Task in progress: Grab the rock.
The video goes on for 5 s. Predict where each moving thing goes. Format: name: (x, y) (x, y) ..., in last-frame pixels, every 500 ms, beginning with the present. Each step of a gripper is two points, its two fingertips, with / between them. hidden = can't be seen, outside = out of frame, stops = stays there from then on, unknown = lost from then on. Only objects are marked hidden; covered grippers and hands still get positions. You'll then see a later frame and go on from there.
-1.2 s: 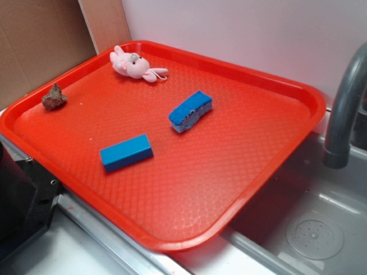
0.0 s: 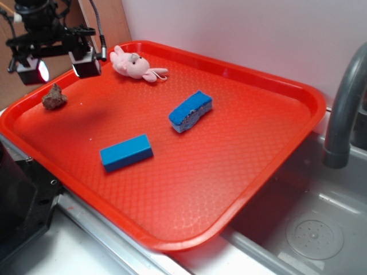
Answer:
brown rock: (54, 99) (54, 98) (59, 95) (55, 115) (47, 137) (47, 136) (47, 135) (47, 135) hidden hidden hidden
robot's right gripper: (49, 87)/(90, 81) (41, 111)/(79, 97) (42, 112)/(78, 100) (50, 105)/(75, 98) (80, 61)/(92, 61) (62, 61)/(78, 68) (32, 89)/(49, 104) (48, 121)/(65, 140) (49, 140)/(64, 157) (52, 120)/(69, 133) (78, 49)/(104, 60)

